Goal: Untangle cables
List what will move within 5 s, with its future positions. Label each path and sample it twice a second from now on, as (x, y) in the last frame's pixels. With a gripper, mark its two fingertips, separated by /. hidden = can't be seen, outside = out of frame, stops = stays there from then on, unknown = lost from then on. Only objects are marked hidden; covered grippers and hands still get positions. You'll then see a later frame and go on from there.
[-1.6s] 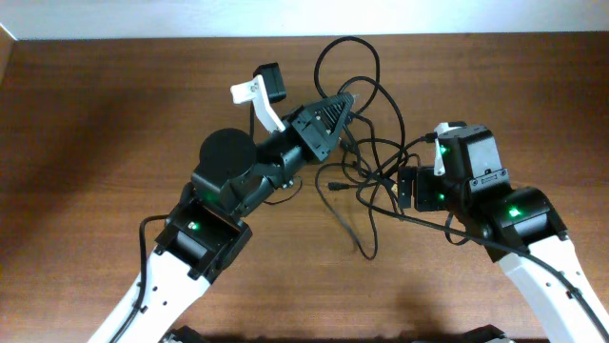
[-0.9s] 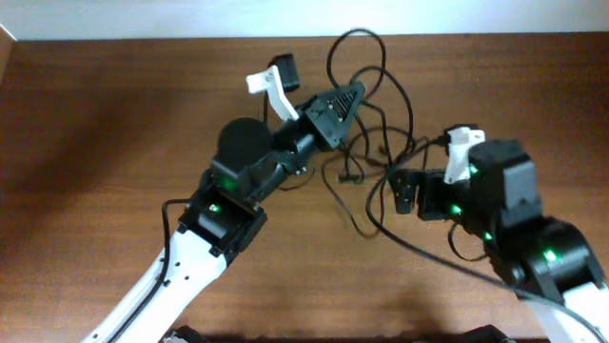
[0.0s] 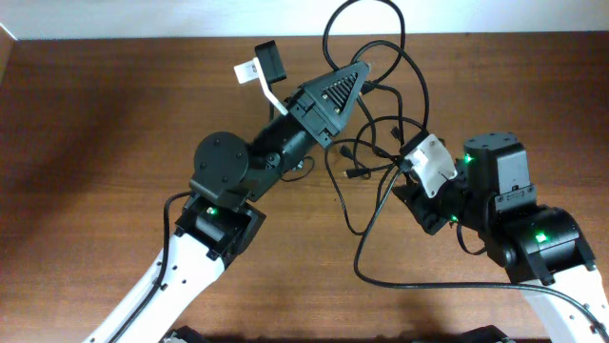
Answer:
thin black cable with white plug: (366, 179) (366, 216) (364, 236) (351, 220) (340, 205) (354, 212) (467, 199) (580, 187) (593, 171) (588, 164) (588, 164)
black cable with gold plugs: (387, 112) (394, 143) (392, 148) (356, 111) (306, 104) (287, 149) (282, 157) (277, 165) (280, 171) (304, 174) (329, 179)
black cable with silver plugs: (376, 90) (388, 118) (386, 123) (345, 90) (296, 89) (278, 141) (283, 157) (287, 174) (295, 182) (319, 191) (344, 201)
robot's left gripper: (364, 67)/(364, 67) (376, 105)/(377, 105) (373, 96)/(374, 96) (328, 57)/(328, 57) (274, 35)/(274, 35) (253, 107)/(253, 107) (234, 138)/(235, 138) (235, 141)/(236, 141) (237, 141)/(238, 141) (300, 157)/(301, 157) (319, 156)/(319, 157)
robot's right gripper: (394, 189)/(410, 174) (414, 166)/(414, 166) (418, 179)/(449, 164) (386, 197)/(420, 183) (349, 205)/(352, 200) (400, 177)/(400, 177) (555, 79)/(555, 79) outside (591, 122)/outside (434, 137)/(462, 132) (337, 201)/(343, 179)

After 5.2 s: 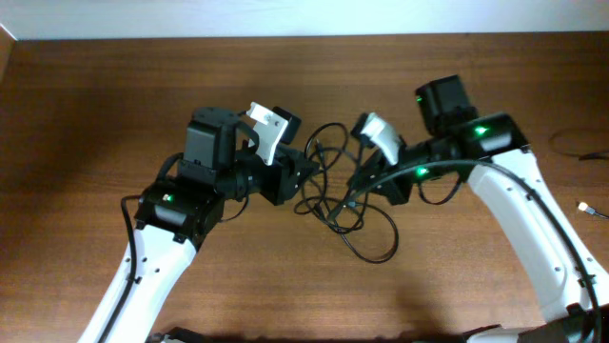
black cable with gold plugs: (333, 182) (370, 184) (401, 187) (397, 190) (357, 188) (337, 187) (332, 187) (328, 186) (328, 168) (365, 153) (430, 140)
black cable with silver plugs: (348, 203) (381, 196) (408, 191) (406, 196) (383, 201) (375, 204) (373, 204) (370, 203) (359, 192) (364, 185) (401, 189)
robot's left gripper: (311, 157)/(320, 164) (265, 170)/(308, 187) (351, 186)/(378, 214) (361, 193)/(393, 208) (261, 184)/(299, 184) (267, 184)/(267, 184) (208, 180)/(253, 184) stops
robot's right gripper: (348, 183)/(348, 183) (406, 157)/(406, 157) (408, 172)/(408, 172) (407, 175)/(407, 175) (414, 173)/(414, 173) (419, 176)/(447, 155) (324, 216)/(337, 185) (319, 199)/(337, 169) (332, 188)/(332, 188) (389, 116)/(389, 116) (459, 124)/(459, 124)

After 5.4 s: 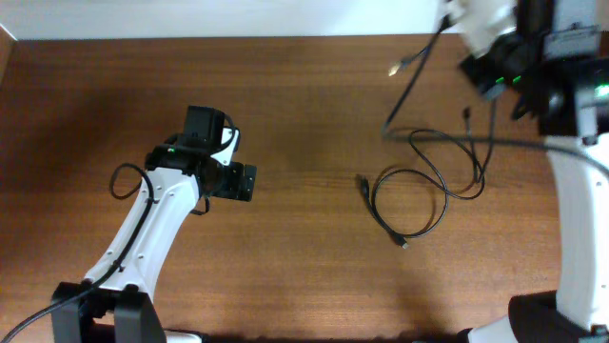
black cable with gold plugs: (462, 100) (534, 101) (561, 152) stops
black cable with silver plugs: (426, 187) (426, 187) (426, 187) (426, 168) (426, 149) (445, 109) (494, 64) (502, 85) (505, 93) stops
robot's right gripper: (473, 44)/(473, 44) (598, 53)/(599, 53) (593, 77)/outside (440, 141)/(469, 127) (425, 188)/(430, 184) (454, 65)/(454, 65) outside (488, 88)/(518, 80) (463, 90)/(513, 77) (430, 130)/(476, 112) (430, 130)/(476, 112)

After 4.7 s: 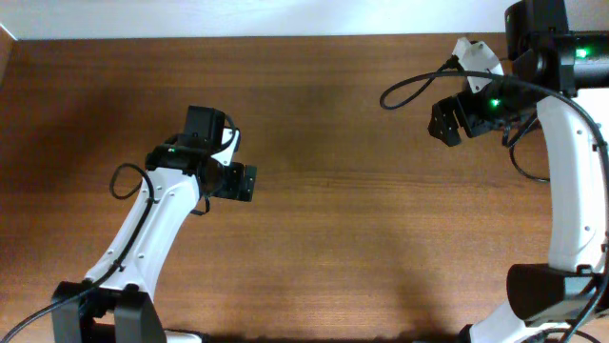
robot's left gripper: (204, 179)/(249, 186) (204, 179)/(249, 186) (204, 179)/(249, 186) (202, 177)/(248, 184) (211, 162)/(258, 173) (195, 188)/(246, 201) (191, 204)/(241, 215) stops
robot's right gripper: (430, 130)/(476, 112) (430, 130)/(476, 112) (430, 130)/(476, 112) (430, 130)/(476, 112) (430, 130)/(476, 112) (430, 130)/(475, 112) (430, 130)/(475, 112) (430, 130)/(476, 112) (430, 130)/(476, 112) (422, 143)/(473, 111) (408, 214)/(458, 188)

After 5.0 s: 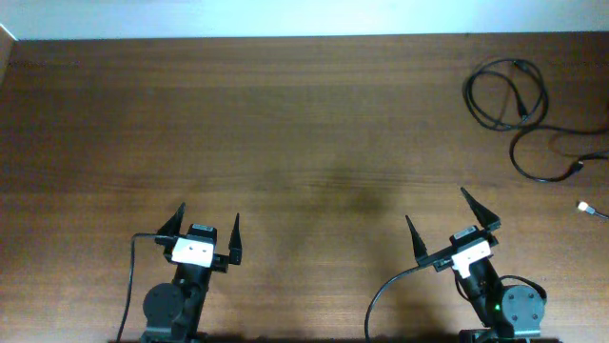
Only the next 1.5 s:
robot's right gripper: (408, 214)/(458, 188) (430, 209)/(479, 203) stops

